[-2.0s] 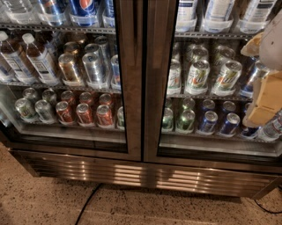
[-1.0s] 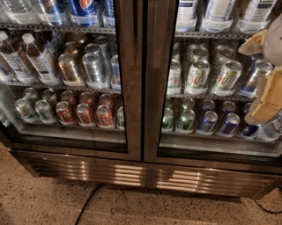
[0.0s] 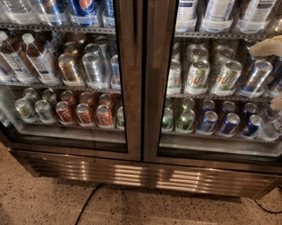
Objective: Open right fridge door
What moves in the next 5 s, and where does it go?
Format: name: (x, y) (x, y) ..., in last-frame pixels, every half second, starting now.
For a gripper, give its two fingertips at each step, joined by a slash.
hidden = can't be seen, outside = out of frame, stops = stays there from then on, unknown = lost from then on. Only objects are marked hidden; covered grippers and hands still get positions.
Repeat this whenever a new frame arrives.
robot gripper: (251, 51)/(272, 105) (256, 57)/(276, 113) (255, 61)/(276, 122) (243, 59)/(265, 123) (226, 58)/(249, 123) (215, 58)/(241, 124) (215, 59)/(248, 124) (213, 53)/(244, 119) (214, 44)/(246, 113) (220, 27)/(252, 104) (212, 20)/(245, 99)

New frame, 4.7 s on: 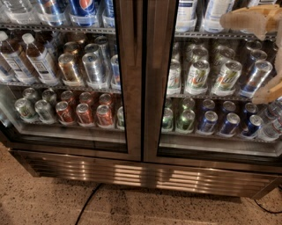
robot gripper: (222, 21)/(254, 101) (207, 19)/(241, 99) (192, 17)/(228, 97) (183, 20)/(222, 99) (179, 19)/(220, 98) (181, 16)/(218, 96) (186, 15)/(214, 96) (187, 18)/(208, 99) (184, 25)/(204, 102) (182, 31)/(201, 105) (186, 32)/(197, 105)

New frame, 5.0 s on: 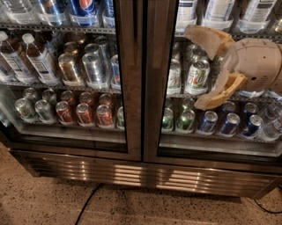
robot gripper: (186, 32)/(197, 105) (179, 29)/(191, 104) (153, 23)/(170, 102) (156, 25)/(171, 102) (170, 26)/(182, 103) (185, 26)/(191, 104) (188, 25)/(186, 103) (193, 25)/(177, 102) (186, 15)/(170, 92) (178, 5)/(163, 81) (171, 3)/(156, 82)

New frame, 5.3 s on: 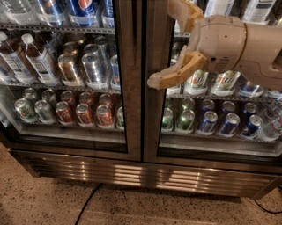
robot gripper: (164, 0)/(149, 82) (162, 0)/(146, 83) (161, 0)/(143, 68) (160, 1)/(141, 49) (158, 2)/(146, 38) (156, 4)/(151, 27) (155, 5)/(153, 22) (154, 7)/(153, 22) (154, 9)/(154, 24) (154, 10)/(154, 23) (153, 11)/(155, 22)

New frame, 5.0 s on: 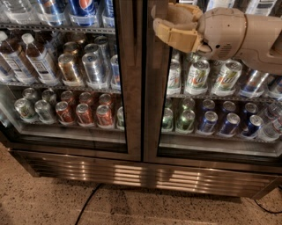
robot gripper: (153, 11)/(155, 22) (154, 13)/(156, 21) (154, 13)/(156, 21) (154, 14)/(156, 22) (154, 14)/(156, 22) (154, 15)/(156, 22) (154, 16)/(156, 23) (154, 17)/(156, 24) (154, 18)/(157, 25) stops

